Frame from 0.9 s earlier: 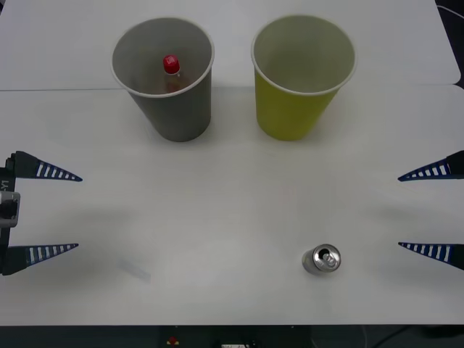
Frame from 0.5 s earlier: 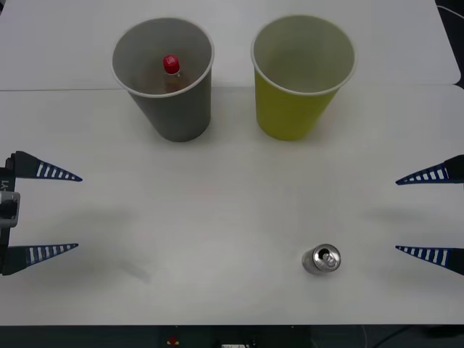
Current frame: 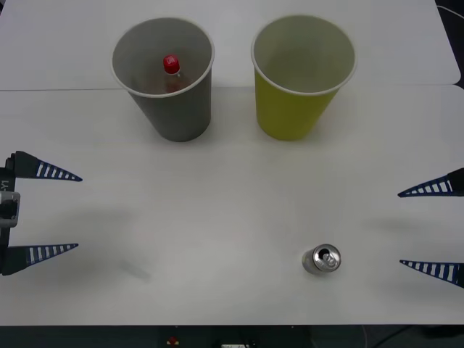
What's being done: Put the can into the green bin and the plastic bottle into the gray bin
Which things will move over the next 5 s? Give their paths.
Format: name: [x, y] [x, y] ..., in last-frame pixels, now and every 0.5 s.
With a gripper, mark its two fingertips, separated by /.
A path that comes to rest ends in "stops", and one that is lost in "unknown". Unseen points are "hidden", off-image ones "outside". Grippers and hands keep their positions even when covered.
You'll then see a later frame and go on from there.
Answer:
dark soda can: [321, 260] [321, 260] [321, 260] [321, 260] [321, 260] [321, 260] [321, 260] [324, 258] [331, 250] [342, 235] [368, 219]
robot's right gripper: [405, 259]/[403, 197] [410, 281]/[409, 219] [385, 294]/[392, 236] [368, 294]/[376, 239] [344, 289]/[354, 239] [318, 282]/[329, 235] [305, 277]/[315, 235] [309, 259]/[310, 253] [314, 249]/[315, 246] [326, 234]/[326, 231] [351, 217]/[352, 215]

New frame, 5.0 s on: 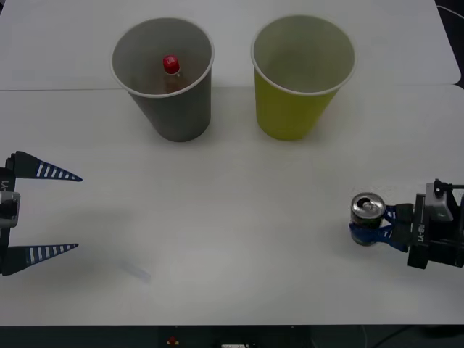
dark soda can: [368, 219] [385, 192] [410, 155] [423, 110] [398, 58] [357, 33] hidden hidden hidden [287, 99] [289, 98]
robot's right gripper: [351, 217]/[352, 215] [367, 188]/[369, 186] [405, 154]/[407, 153] [400, 106]/[402, 105] [382, 57]/[384, 56] [338, 31]/[341, 29] [306, 27]/[309, 26] [288, 30]/[309, 18] [292, 34]/[324, 13] [324, 44]/[350, 15] [362, 90]/[377, 43]

